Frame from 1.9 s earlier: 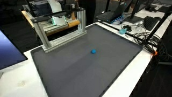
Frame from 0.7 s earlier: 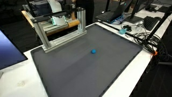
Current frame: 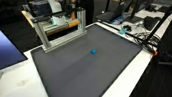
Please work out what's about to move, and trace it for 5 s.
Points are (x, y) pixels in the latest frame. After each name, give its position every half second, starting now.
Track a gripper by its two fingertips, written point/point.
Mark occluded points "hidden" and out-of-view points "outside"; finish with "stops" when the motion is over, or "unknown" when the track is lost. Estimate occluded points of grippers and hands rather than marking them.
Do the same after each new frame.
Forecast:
wooden dough roller: (73, 20) (73, 20) (73, 20) (73, 20) (73, 20) (73, 20) (74, 20) (75, 20) (78, 19) (86, 20) (91, 27)
gripper: (69, 3)/(79, 3) (69, 4)/(78, 4) (68, 7)/(77, 7) (68, 8)/(76, 8) (68, 8)/(77, 7) (68, 9)/(76, 8) (70, 9)/(75, 8) (70, 9)/(75, 8) (74, 7)/(78, 6) (83, 6)/(88, 5) (90, 19)/(95, 17)

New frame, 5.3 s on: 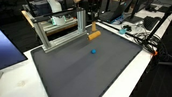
wooden dough roller: (94, 31) (95, 38) (95, 43) (95, 45) stops
gripper: (91, 19)/(96, 17) (92, 27)/(97, 25) (92, 34)/(97, 32) (93, 36)/(97, 34) (94, 37)/(98, 35) stops

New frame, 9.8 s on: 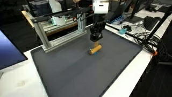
wooden dough roller: (96, 46) (96, 47) (98, 47) (100, 47) (101, 47) (101, 47) (101, 47) (100, 45) (97, 40) (95, 39) (95, 40)
gripper: (95, 38)/(99, 36) (96, 39)/(99, 36) (96, 39)/(99, 36) (99, 39)/(101, 36) (100, 39)/(102, 36) (100, 38)/(103, 36) (100, 38)/(103, 36) (98, 36)/(101, 34) (97, 30)/(99, 28) (96, 26)/(96, 24) (97, 27)/(97, 25)

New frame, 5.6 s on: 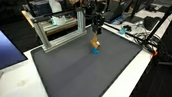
wooden dough roller: (96, 41) (96, 43) (96, 44) (96, 45) (96, 45) (96, 46) (95, 46) (95, 46) stops
gripper: (98, 31)/(95, 29) (98, 35)/(95, 33) (98, 36)/(95, 33) (98, 36)/(95, 33) (99, 37)/(96, 34) (99, 37)/(96, 34) (98, 38)/(95, 35) (98, 38)/(95, 35) stops

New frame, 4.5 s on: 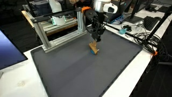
wooden dough roller: (94, 47) (94, 47) (94, 47) (93, 47) (93, 48) (92, 48) (91, 48) (88, 50) (88, 50) (90, 49) (92, 48)
gripper: (97, 38)/(94, 35) (97, 39)/(94, 36) (97, 39)/(94, 36) (96, 39)/(93, 36) (96, 39)/(93, 36) (96, 40)/(93, 37) (95, 40)/(92, 37) (94, 41)/(91, 38) (93, 42)/(90, 38) (95, 41)/(92, 38) (97, 39)/(94, 36)

